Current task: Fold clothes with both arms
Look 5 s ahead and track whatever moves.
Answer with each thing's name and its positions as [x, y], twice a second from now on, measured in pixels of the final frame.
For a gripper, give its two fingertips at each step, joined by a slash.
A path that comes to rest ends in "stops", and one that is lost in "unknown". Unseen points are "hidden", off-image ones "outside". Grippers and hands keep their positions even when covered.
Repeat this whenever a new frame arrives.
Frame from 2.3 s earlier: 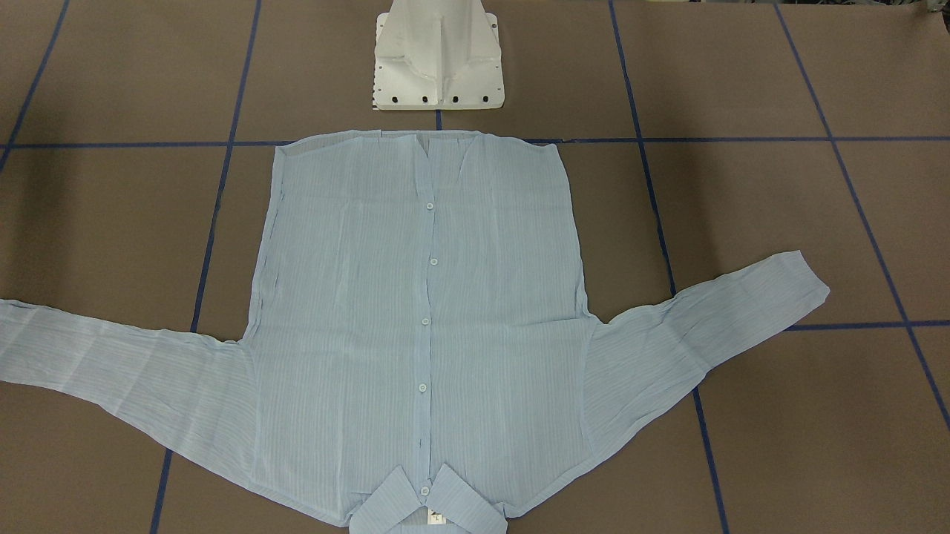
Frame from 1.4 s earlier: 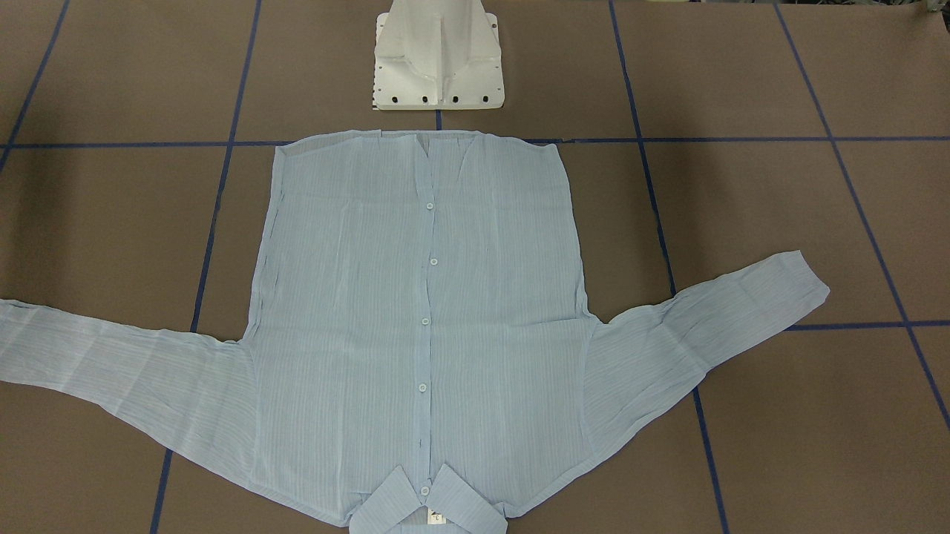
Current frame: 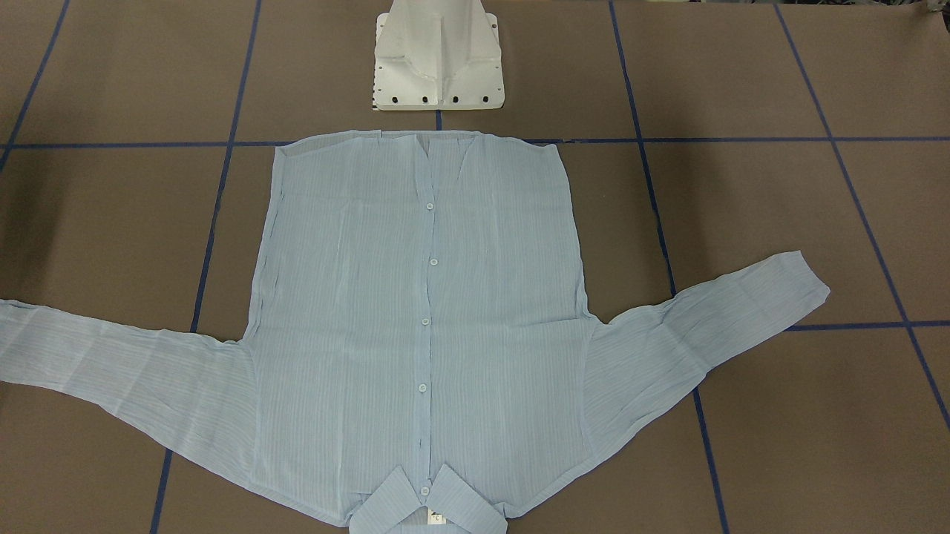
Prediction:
light blue button-up shirt: [420, 331] [420, 331] [420, 331] [420, 331] [420, 331] [420, 331] [422, 331] [424, 331] [425, 331] [432, 331] [441, 331]
robot's right gripper: outside outside outside outside outside outside outside outside [21, 349]/[20, 349] [177, 326]/[177, 326] [322, 341]/[322, 341]

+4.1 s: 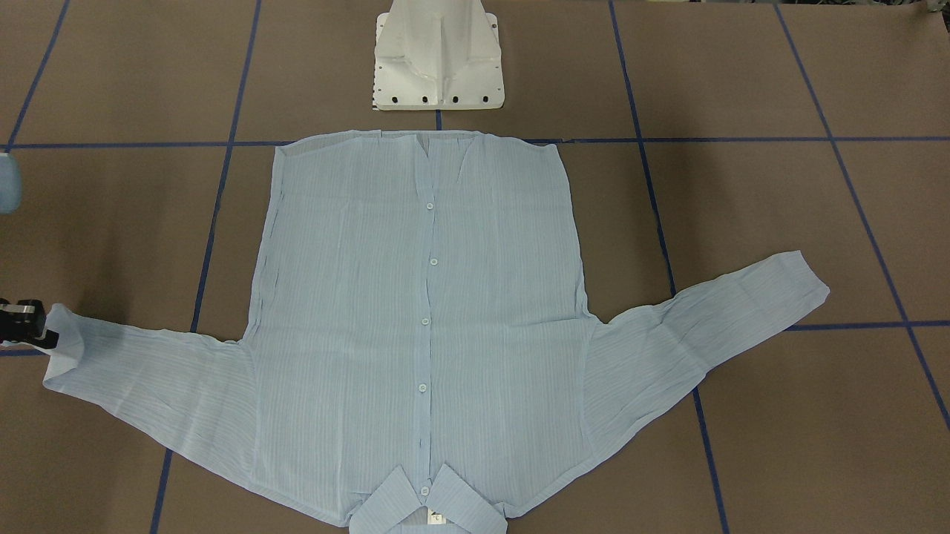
light blue button-up shirt: [426, 331] [434, 331] [443, 331] [448, 330] stops
robot's left gripper: outside outside outside outside outside outside outside outside/[943, 220] outside/[909, 264] [903, 291]/[856, 283] [850, 294]/[812, 287]
robot's right gripper: [51, 342]/[51, 342] [221, 327]/[220, 327] [349, 343]/[349, 343] [447, 338]/[446, 338] [484, 343]/[484, 343] [491, 345]/[491, 345] [520, 347]/[503, 346] [542, 325]/[484, 317] [418, 270]/[367, 262] [332, 249]/[283, 241] [309, 248]/[261, 239]

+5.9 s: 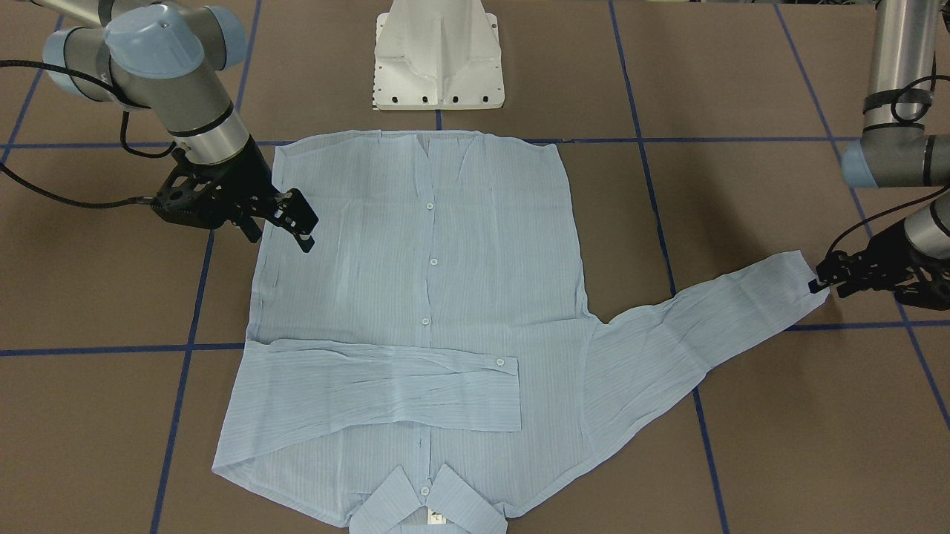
light blue button-up shirt: [453, 329] [453, 329] [452, 329] [444, 329] [435, 329] [426, 329] [421, 329] stops
robot's left gripper: [836, 293]/[809, 289] [827, 292]/[804, 288] [810, 287]/[810, 287] [777, 284]/[776, 284] [636, 297]/[636, 297] [469, 312]/[468, 312] [391, 307]/[391, 307] [365, 305]/[364, 305] [342, 308]/[338, 309] [354, 296]/[309, 304] [408, 258]/[361, 261]
robot's right gripper: [308, 248]/[260, 240] [308, 248]/[260, 239] [309, 247]/[260, 239] [299, 249]/[250, 241] [232, 256]/[180, 250] [177, 257]/[121, 253] [167, 259]/[110, 254] [160, 258]/[104, 254] [158, 259]/[101, 254] [162, 256]/[106, 252] [225, 232]/[176, 229]

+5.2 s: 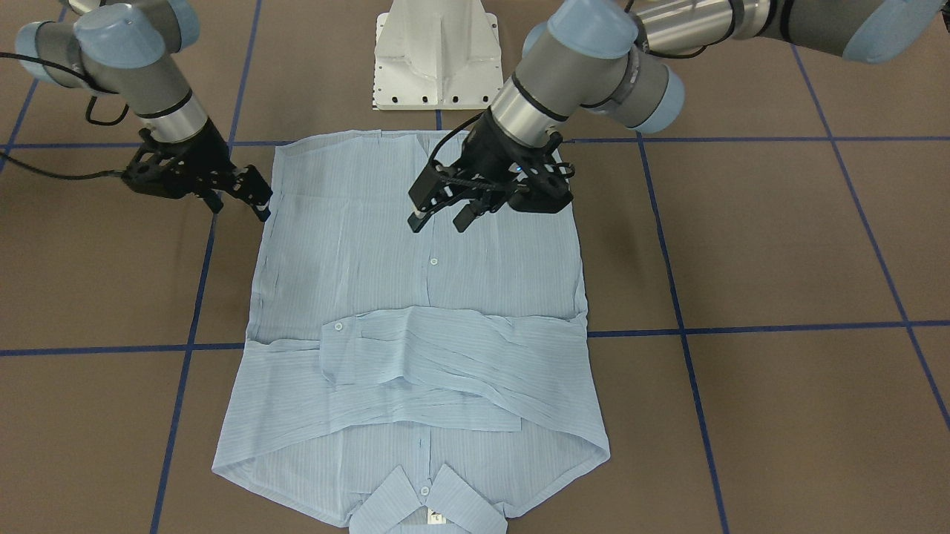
robot's left gripper: [454, 231]/[412, 231] [490, 209]/[451, 205] [492, 207]/[453, 202] [493, 206]/[454, 201] [496, 207]/[457, 203] [498, 208]/[459, 203] [521, 179]/[484, 178] [553, 139]/[513, 143] [567, 141]/[530, 148] [565, 147]/[539, 154] [560, 147]/[540, 152]
robot's right gripper: [265, 218]/[221, 211] [292, 171]/[261, 156] [291, 159]/[264, 144] [291, 159]/[266, 145] [290, 159]/[271, 148] [282, 155]/[280, 154] stops

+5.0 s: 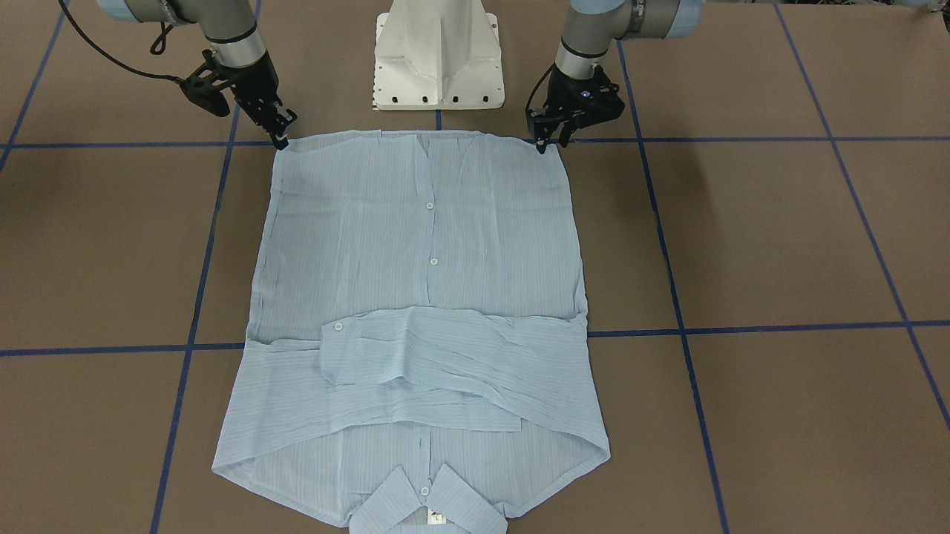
light blue button-up shirt: [417, 329] [417, 327] [417, 325] [417, 323] [417, 316] [416, 307] [416, 306] [417, 330] [418, 354] [419, 364] [419, 369]
robot's left gripper: [560, 147]/[540, 152] [557, 147]/[543, 151] [554, 147]/[554, 147] [554, 126]/[554, 126] [546, 83]/[545, 83] [556, 99]/[556, 99] [576, 149]/[576, 149] [585, 193]/[585, 193] [594, 278]/[594, 278] [605, 357]/[605, 357] [601, 405]/[601, 405]
robot's right gripper: [283, 148]/[283, 148] [282, 149]/[282, 149] [279, 150]/[279, 150] [266, 138]/[266, 138] [260, 109]/[259, 109] [253, 116]/[253, 116] [229, 140]/[229, 140] [220, 209]/[220, 209] [217, 275]/[217, 275] [214, 334]/[214, 334] [214, 372]/[214, 372]

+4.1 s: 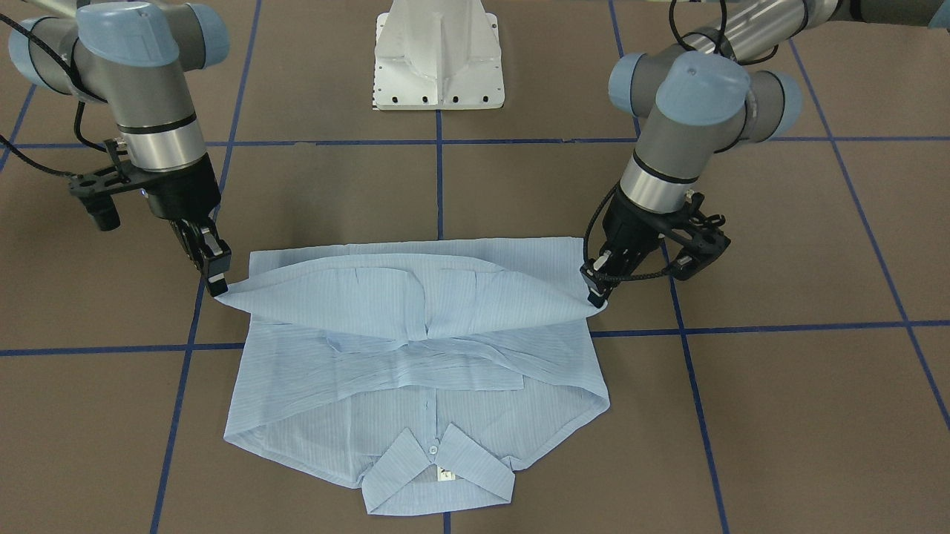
robot's left gripper: [596, 300]/[596, 300] [607, 374]/[607, 374] [601, 411]/[601, 411] [609, 422]/[608, 422] [611, 422]/[606, 425] [616, 423]/[607, 429] [622, 421]/[614, 427] [627, 418]/[619, 424] stops
robot's right gripper: [218, 291]/[218, 291] [215, 348]/[215, 348] [214, 378]/[214, 378] [216, 395]/[216, 395] [223, 407]/[219, 404] [248, 381]/[231, 366] [255, 295]/[233, 280] [264, 282]/[243, 266] [270, 287]/[250, 269] [276, 296]/[258, 280] [264, 282]/[264, 282]

